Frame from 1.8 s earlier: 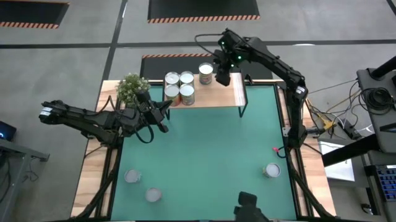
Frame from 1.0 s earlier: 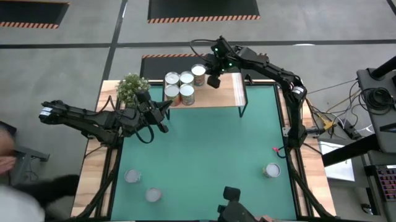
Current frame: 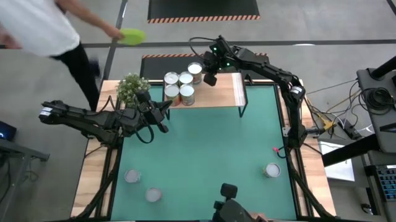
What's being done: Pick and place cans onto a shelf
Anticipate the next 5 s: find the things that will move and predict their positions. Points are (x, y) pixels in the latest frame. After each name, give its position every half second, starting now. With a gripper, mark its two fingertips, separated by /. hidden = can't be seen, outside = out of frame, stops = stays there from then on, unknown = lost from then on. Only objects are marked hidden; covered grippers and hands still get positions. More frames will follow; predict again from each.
tall orange-labelled can: (195, 73) (193, 73) (191, 72) (190, 72) (187, 72) stops
robot's right gripper: (203, 71)/(203, 71) (200, 71)/(200, 71) (200, 67)/(200, 67) (197, 69)/(197, 69) (195, 67)/(195, 67) (194, 68)/(194, 68) (194, 68)/(194, 68) (192, 66)/(192, 66) (192, 66)/(192, 66) (198, 67)/(198, 67) (203, 94)/(203, 94)

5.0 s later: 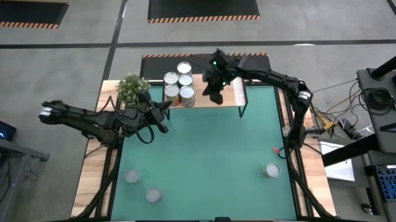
robot's left gripper: (172, 101)/(172, 101) (172, 101)/(172, 101) (172, 101)/(172, 101) (172, 101)/(172, 101) (172, 101)/(172, 101) (172, 101)/(172, 101) (174, 104)/(174, 104) (183, 125)/(183, 125) (188, 140)/(188, 140) (172, 167)/(172, 167) (159, 191)/(161, 195)
robot's right gripper: (203, 94)/(203, 94) (196, 97)/(196, 97) (195, 96)/(195, 96) (195, 103)/(195, 103) (194, 101)/(194, 101) (204, 114)/(204, 114) (216, 123)/(216, 123) (222, 137)/(222, 137) (231, 130)/(231, 130) stops

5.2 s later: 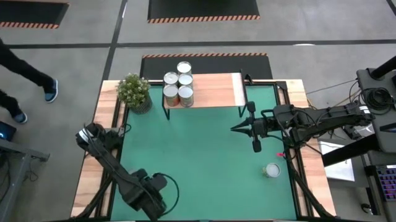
robot's left gripper: (152, 189)/(156, 196) (152, 191)/(157, 204) (151, 192)/(156, 205) (148, 194)/(154, 208) (144, 194)/(150, 211) (148, 191)/(153, 208) (150, 187)/(156, 203) (151, 189)/(156, 203) (163, 178)/(165, 191) (181, 143)/(182, 157) (203, 100)/(206, 114)
robot's right gripper: (231, 129)/(231, 129) (231, 131)/(231, 131) (231, 130)/(231, 130) (231, 131)/(231, 131) (231, 131)/(231, 131) (231, 131)/(231, 130) (231, 131)/(231, 131) (231, 131)/(231, 131) (237, 129)/(237, 129) (245, 128)/(245, 128) (245, 128)/(245, 128)

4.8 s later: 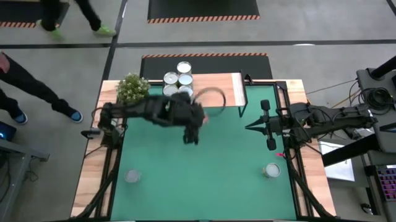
short silver can: (201, 118) (211, 105) (218, 94) hidden hidden hidden hidden (209, 96) stops
robot's left gripper: (195, 112)/(198, 126) (206, 82)/(211, 95) (214, 87)/(218, 99) (209, 89)/(213, 100) (209, 88)/(213, 100) (209, 87)/(213, 100) (214, 95)/(216, 109) (218, 113)/(218, 128) (203, 111)/(207, 126) (173, 98)/(180, 114) (157, 95)/(164, 110)
robot's right gripper: (245, 128)/(245, 128) (245, 128)/(245, 128) (245, 128)/(245, 128) (245, 128)/(245, 128) (245, 128)/(245, 128) (245, 128)/(245, 128) (245, 128)/(245, 128) (245, 128)/(245, 128) (242, 123)/(242, 123) (223, 121)/(223, 121) (212, 99)/(212, 99)

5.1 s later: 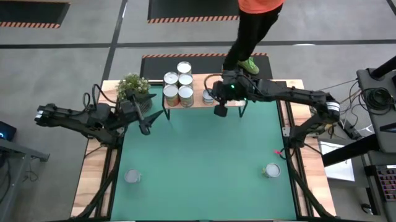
short silver can: (209, 96) (209, 96) (209, 92) (208, 89) stops
robot's left gripper: (156, 95)/(162, 110) (157, 95)/(163, 110) (157, 95)/(163, 110) (157, 95)/(163, 110) (157, 95)/(163, 110) (161, 98)/(166, 113) (170, 111)/(176, 123) (141, 149)/(152, 157) (127, 172)/(141, 175) (126, 173)/(139, 176) (124, 175)/(137, 179)
robot's right gripper: (209, 95)/(209, 95) (208, 93)/(208, 93) (208, 91)/(208, 91) (207, 84)/(207, 84) (207, 81)/(207, 81) (210, 95)/(210, 95) (218, 117)/(218, 117) (224, 115)/(224, 115) stops

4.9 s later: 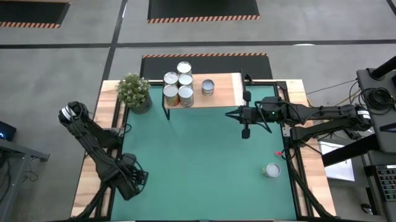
robot's left gripper: (125, 175)/(138, 178) (125, 176)/(138, 179) (125, 175)/(137, 178) (126, 177)/(138, 180) (122, 174)/(136, 178) (123, 174)/(136, 177) (123, 174)/(136, 178) (122, 174)/(135, 178) (124, 176)/(137, 180) (133, 176)/(143, 183) (181, 148)/(186, 160)
robot's right gripper: (225, 115)/(225, 115) (225, 115)/(225, 115) (225, 115)/(225, 115) (225, 115)/(225, 115) (225, 115)/(225, 115) (225, 115)/(225, 115) (225, 115)/(225, 115) (225, 115)/(225, 115) (225, 115)/(225, 115) (227, 116)/(227, 116) (235, 115)/(235, 115)

